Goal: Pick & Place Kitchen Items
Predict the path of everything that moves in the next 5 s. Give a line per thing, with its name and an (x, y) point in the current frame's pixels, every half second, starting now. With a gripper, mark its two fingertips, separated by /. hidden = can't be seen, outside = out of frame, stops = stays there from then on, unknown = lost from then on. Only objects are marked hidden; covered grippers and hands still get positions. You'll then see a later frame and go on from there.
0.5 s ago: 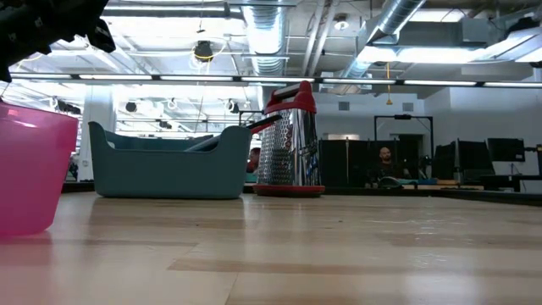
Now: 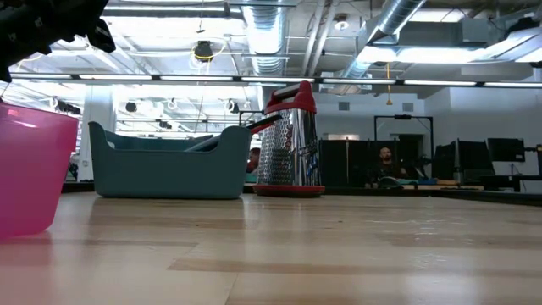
robot's right gripper: outside outside outside outside outside outside outside outside (459, 18)/(435, 42) (453, 58)/(431, 77) (449, 59)/(428, 76)

